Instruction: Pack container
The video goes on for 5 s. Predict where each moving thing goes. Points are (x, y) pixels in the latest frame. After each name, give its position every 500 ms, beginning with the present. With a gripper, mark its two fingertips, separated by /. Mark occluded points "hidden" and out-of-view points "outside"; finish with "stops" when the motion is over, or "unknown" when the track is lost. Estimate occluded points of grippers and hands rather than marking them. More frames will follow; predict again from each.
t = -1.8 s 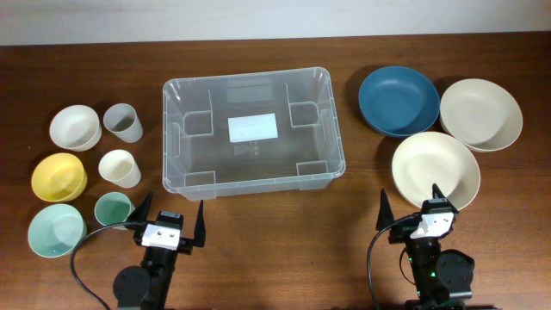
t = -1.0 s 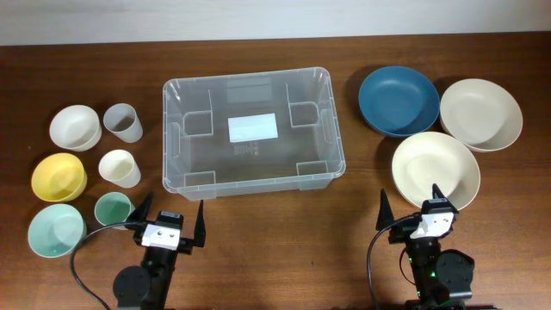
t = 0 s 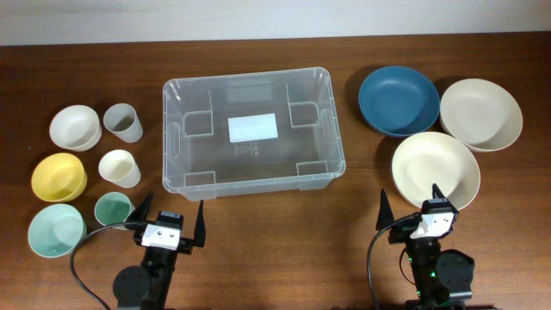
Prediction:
robot's right gripper: (384, 190)/(431, 186) (384, 190)/(431, 186) (384, 190)/(431, 186) (384, 190)/(431, 186) (388, 191)/(437, 185) (400, 188)/(450, 189) (473, 176)/(504, 215) (454, 177)/(477, 213) (446, 185)/(469, 219) (447, 190)/(466, 218) (447, 191)/(464, 216)

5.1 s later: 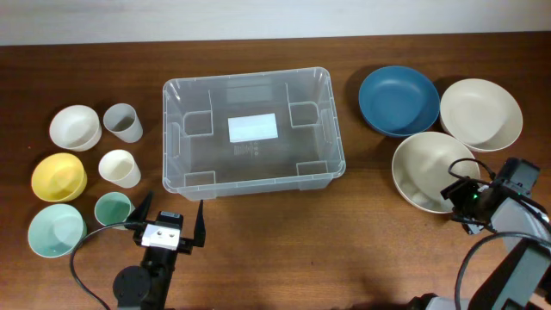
cream bowl: (436, 171) (436, 171) (428, 175) (442, 158) (351, 105) (261, 101) (226, 118) (217, 138) (223, 147) (220, 148) (217, 149)
robot's right gripper: (446, 193)/(462, 216) (451, 203)/(455, 209) (446, 209)/(447, 209) (447, 191)/(447, 191) (417, 111)/(417, 111) (289, 103)/(289, 103) (266, 123)/(266, 123) (256, 140)/(256, 140) (253, 143)/(261, 144) (255, 145)/(257, 146) (258, 145)/(272, 147)

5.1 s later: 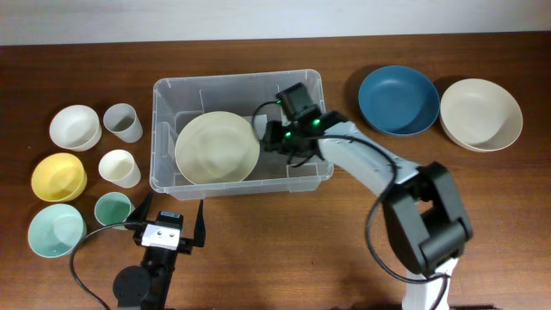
cream bowl: (217, 149) (248, 148) stops
beige bowl: (481, 115) (481, 115) (481, 115) (481, 115) (481, 115) (481, 115) (481, 114) (478, 112) (500, 118) (441, 65) (287, 100)
dark blue bowl: (399, 101) (399, 101) (399, 101) (399, 101) (399, 101) (399, 101) (396, 101) (384, 99) stops
clear plastic bin: (241, 133) (271, 132) stops
robot's right gripper: (264, 141)/(284, 144) (304, 120)/(330, 127) (311, 84)/(340, 93) (474, 68)/(505, 103) (496, 112)/(514, 149) (482, 128)/(502, 163) (484, 137)/(497, 159) (493, 146)/(493, 146) (515, 155)/(515, 155) (498, 83)/(498, 83) (311, 102)/(311, 102)

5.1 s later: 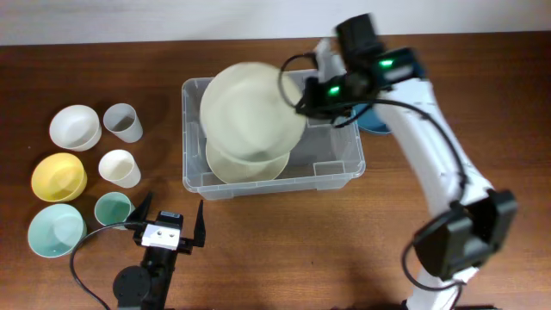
beige bowl: (253, 112) (243, 137) (244, 143) (245, 147) stops
robot's right gripper: (296, 112)/(296, 112) (281, 131)/(281, 131) (279, 136)/(281, 136) (270, 136)/(288, 137) (281, 126)/(281, 126) (278, 133)/(278, 133) (281, 133)/(281, 133) (283, 141)/(283, 141) (287, 129)/(287, 129) (307, 76)/(346, 77) (407, 64)/(444, 86)

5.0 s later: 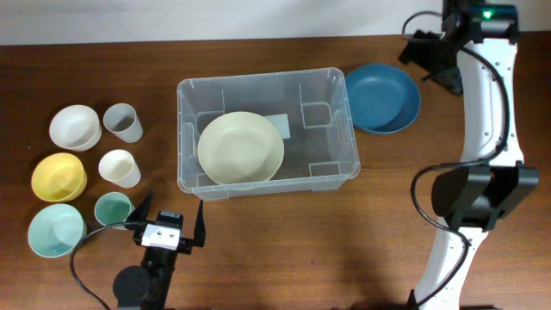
dark blue bowl: (381, 99) (381, 99) (381, 99) (381, 99) (380, 98) (379, 99) (410, 90) (381, 82) (272, 108) (243, 122) (239, 142)
robot's right gripper: (407, 64)/(444, 86) (387, 108)/(418, 130) (386, 113)/(412, 135) (387, 121)/(406, 137) (394, 126)/(399, 131) (397, 126)/(397, 126) (426, 122)/(426, 122) (427, 74)/(427, 74) (300, 112)/(300, 112) (280, 126)/(280, 126) (267, 137)/(276, 138)

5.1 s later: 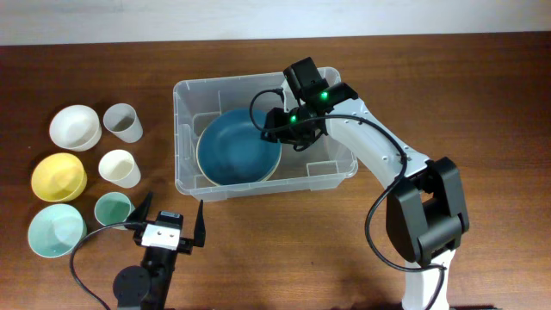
robot's left gripper: (152, 192)/(199, 200) (152, 192)/(199, 200) (152, 192)/(199, 200) (152, 192)/(199, 200) (152, 192)/(199, 200) (152, 192)/(199, 200) (155, 186)/(204, 197) (134, 146)/(189, 164) (11, 213)/(44, 165) (11, 261)/(11, 206) (42, 260)/(47, 218)
robot's right gripper: (261, 136)/(281, 139) (257, 138)/(288, 141) (332, 70)/(382, 74) (479, 95)/(523, 122) (483, 139)/(522, 166) stops

